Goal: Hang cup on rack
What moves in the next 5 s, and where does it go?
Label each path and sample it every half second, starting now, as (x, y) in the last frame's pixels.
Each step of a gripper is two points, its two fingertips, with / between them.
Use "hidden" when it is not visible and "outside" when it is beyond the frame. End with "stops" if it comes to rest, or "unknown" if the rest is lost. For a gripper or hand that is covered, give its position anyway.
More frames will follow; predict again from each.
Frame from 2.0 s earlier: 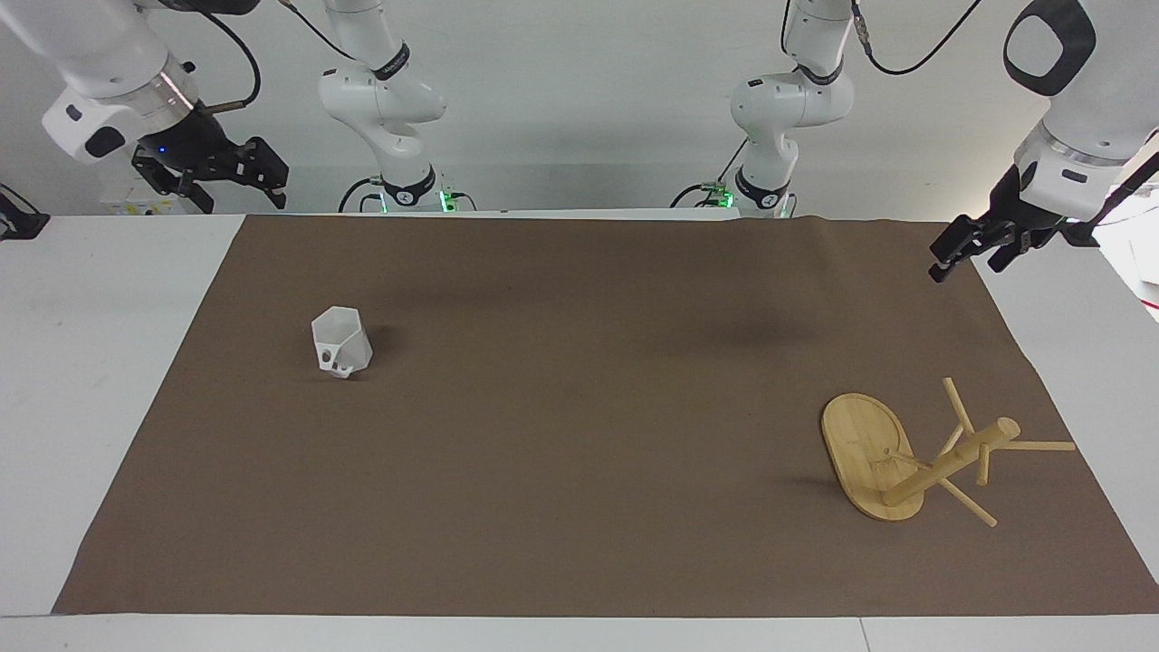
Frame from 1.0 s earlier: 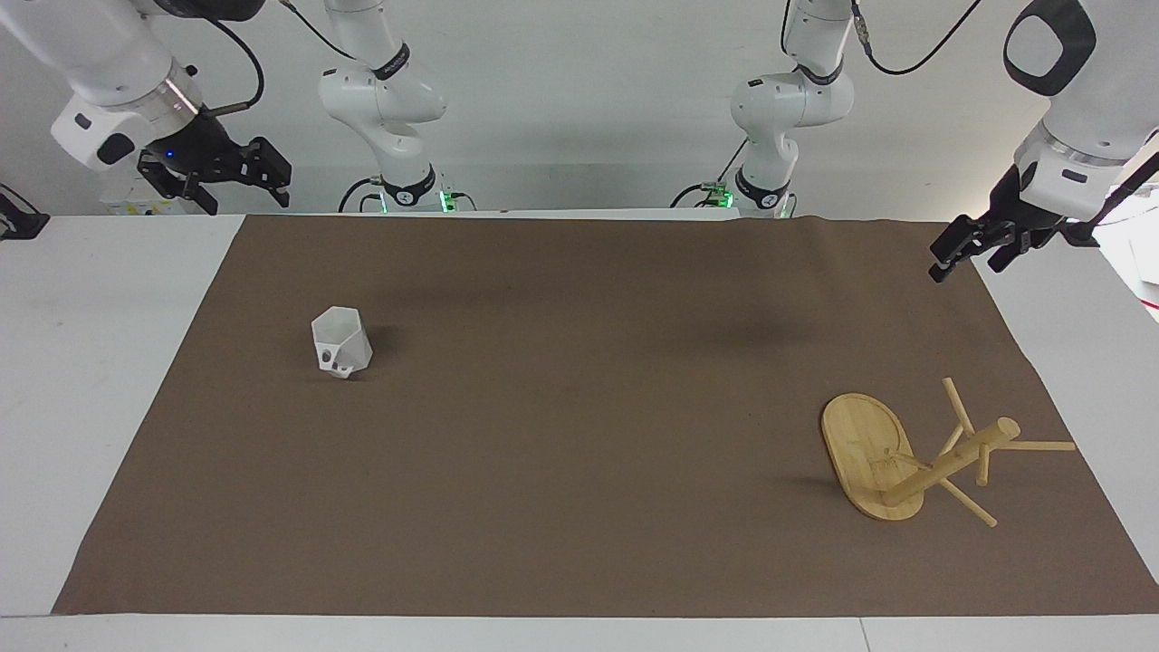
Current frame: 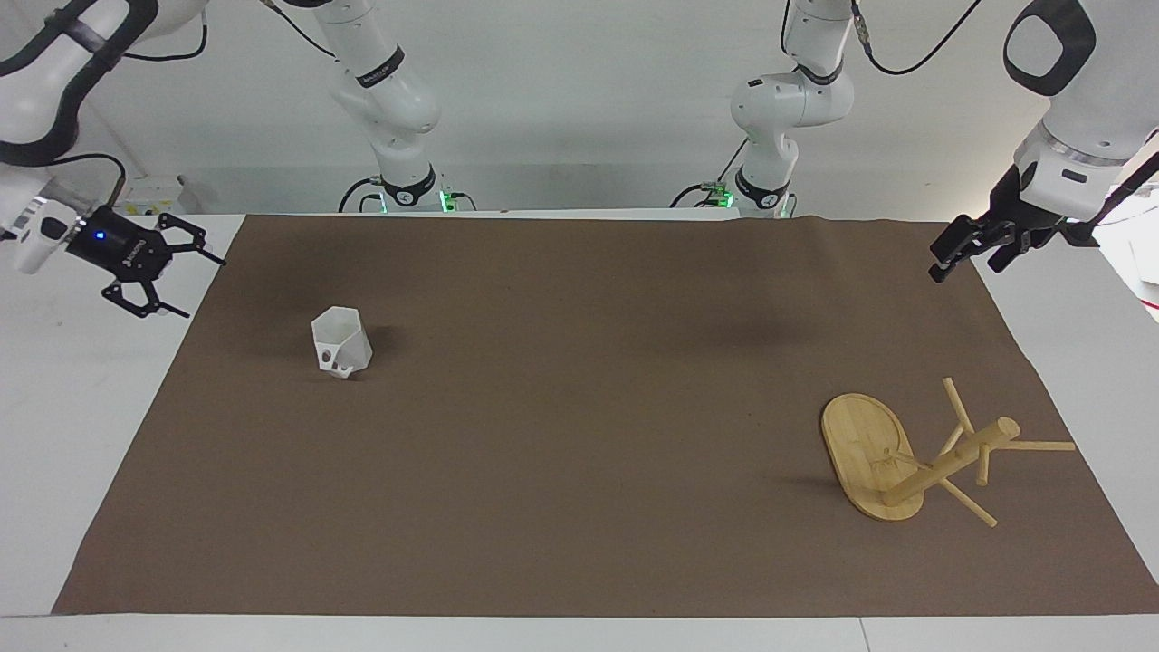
white faceted cup: (341, 342) (341, 342) (341, 342) (341, 342) (340, 342) (340, 343) (346, 341) (382, 343) (504, 346) (545, 337) (585, 334)
robot's left gripper: (940, 275)/(995, 266) (940, 275)/(995, 266) (940, 275)/(995, 266) (940, 275)/(995, 266) (940, 275)/(995, 266) (940, 275)/(995, 266) (940, 275)/(995, 266) (935, 275)/(991, 266) (890, 269)/(948, 264) (715, 274)/(774, 273) (598, 291)/(654, 287)
robot's right gripper: (191, 315)/(224, 267) (276, 343)/(295, 298) (308, 361)/(323, 318) (324, 367)/(339, 324) (337, 370)/(350, 327) (348, 367)/(360, 325) (364, 365)/(373, 326) (407, 370)/(413, 333) (512, 378)/(519, 336) (550, 366)/(557, 325) (591, 363)/(601, 324)

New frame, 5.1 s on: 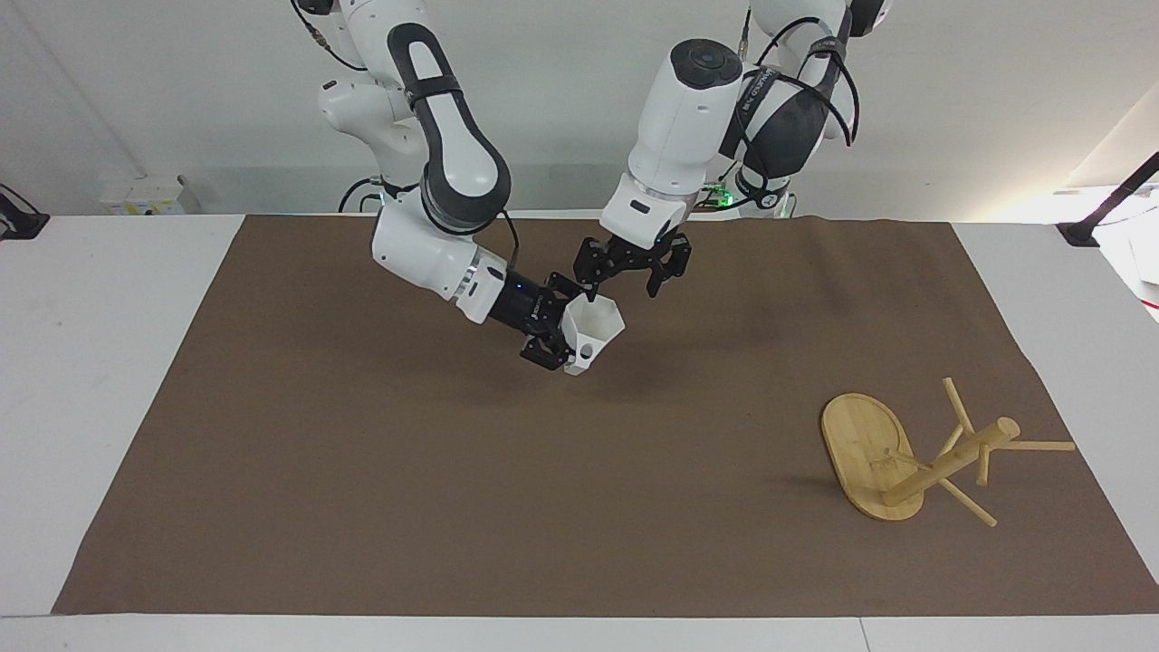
white faceted cup: (590, 333) (584, 337) (583, 337) (583, 337) (583, 335) (583, 338) (644, 366) (741, 405) (806, 423) (856, 435) (877, 446)
robot's left gripper: (594, 294)/(650, 290) (612, 312)/(667, 305) (605, 326)/(653, 319) (606, 324)/(620, 322) (608, 323)/(610, 323) (607, 326)/(610, 325) (659, 345)/(661, 344) (769, 387)/(770, 387) (843, 398)/(844, 397) (875, 406)/(875, 405) (890, 410)/(891, 403)
robot's right gripper: (593, 362)/(603, 324) (586, 366)/(597, 327) (586, 366)/(597, 328) (586, 365)/(597, 327) (587, 365)/(598, 326) (572, 365)/(588, 318) (476, 366)/(487, 317) (349, 361)/(361, 313) (247, 340)/(277, 290) (204, 245)/(261, 207) (195, 222)/(261, 206)

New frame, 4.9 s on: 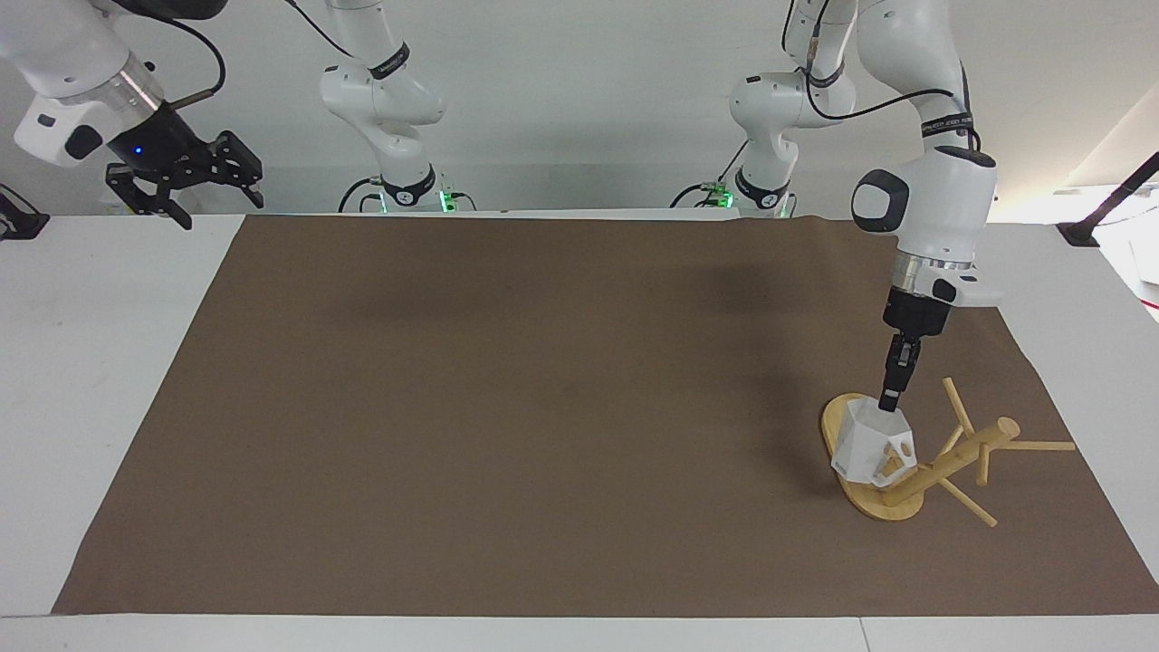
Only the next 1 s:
white faceted cup: (875, 444) (890, 462) (893, 472)
robot's left gripper: (889, 409)/(890, 405) (895, 400)/(899, 375) (883, 320)/(922, 299)

